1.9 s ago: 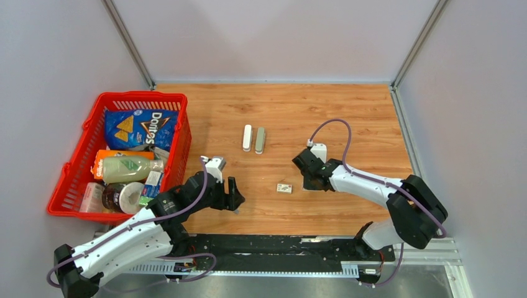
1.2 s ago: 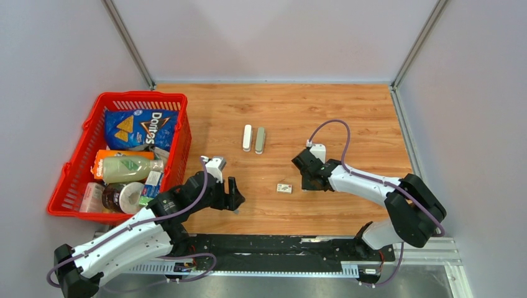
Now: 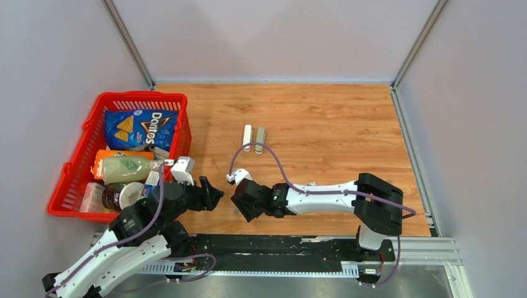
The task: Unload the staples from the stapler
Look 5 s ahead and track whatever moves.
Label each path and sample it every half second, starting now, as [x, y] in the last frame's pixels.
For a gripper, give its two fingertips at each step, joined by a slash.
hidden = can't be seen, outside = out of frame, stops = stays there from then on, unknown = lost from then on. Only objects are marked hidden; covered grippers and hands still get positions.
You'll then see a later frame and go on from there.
robot's left gripper: [207, 190]/[223, 192] [199, 188]/[214, 189] [196, 187]/[212, 188] [196, 187]/[212, 188] [196, 187]/[212, 188] [196, 187]/[212, 188] [205, 186]/[221, 188] [210, 186]/[226, 188] [213, 185]/[228, 188] stops
robot's right gripper: [244, 213]/[252, 204] [232, 216]/[240, 207] [232, 215]/[239, 206] [234, 212]/[237, 208] [238, 208]/[240, 206] [266, 188]/[268, 187] [301, 183]/[303, 182] [305, 185]/[308, 185] stops

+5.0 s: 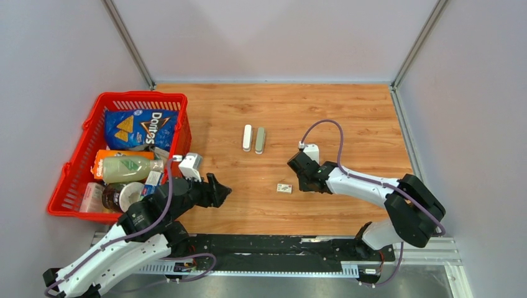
small inner staple tray: hidden hidden [309, 186] [309, 186] [309, 187] [309, 187] [309, 187] [308, 187] [305, 188] [300, 189] [297, 189]
small grey staple strip: hidden hidden [306, 186] [306, 186] [306, 186] [306, 186] [306, 186] [305, 187] [302, 187] [298, 189] [295, 189]
robot's left gripper: [215, 186]/[231, 188] [217, 185]/[232, 188] [227, 186]/[243, 189] [251, 187]/[251, 187] [254, 187]/[254, 187] [256, 187]/[256, 187] [258, 187]/[258, 187] [262, 185]/[262, 185] [266, 185]/[266, 185] [269, 188]/[269, 188] [271, 188]/[271, 188]
robot's right gripper: [305, 185]/[308, 184] [302, 185]/[309, 184] [309, 181]/[317, 181] [316, 186]/[324, 187] [314, 185]/[321, 187] [314, 186]/[319, 187] [315, 187]/[316, 187] [316, 187]/[316, 187] [312, 185]/[312, 185] [308, 187]/[308, 187] [305, 188]/[305, 188]

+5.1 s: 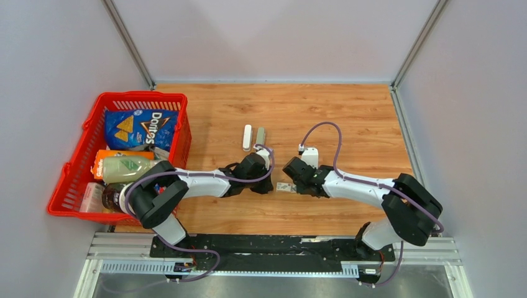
small white staple box: [284, 187] [283, 185] [283, 185] [282, 185] [282, 186] [281, 190] [281, 192] [282, 194] [282, 195] stops
robot's left gripper: [273, 188]/[273, 188] [275, 188]/[275, 188] [275, 188]/[275, 188] [275, 188]/[275, 188] [275, 188]/[275, 188] [275, 188]/[275, 188] [274, 191]/[274, 191] [275, 193]/[275, 193] [278, 197]/[278, 197] stops
robot's right gripper: [305, 186]/[305, 186] [304, 184]/[304, 184] [304, 183]/[304, 183] [302, 182]/[302, 182] [302, 187]/[302, 187] [299, 190]/[299, 190] [299, 190]/[299, 190] [298, 193]/[298, 193] [294, 193]/[294, 193] [294, 194]/[298, 193] [294, 192]/[298, 191]

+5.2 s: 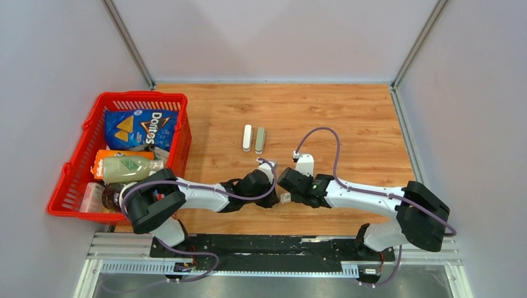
robot's left gripper: [278, 201]/[278, 201] [274, 203]/[274, 203] [275, 203]/[275, 203] [281, 201]/[281, 201] [282, 201]/[282, 201] [283, 201]/[283, 201] [279, 201]/[279, 201] [264, 198]/[270, 201] [247, 187]/[264, 193] [236, 176]/[255, 183] [224, 169]/[244, 177]
robot's right gripper: [295, 193]/[300, 193] [300, 199]/[308, 198] [303, 196]/[309, 196] [308, 199]/[308, 199] [301, 199]/[301, 199] [298, 198]/[298, 198] [300, 198]/[304, 198] [299, 196]/[318, 196] [304, 189]/[330, 189] [300, 176]/[326, 175] [296, 166]/[323, 164]

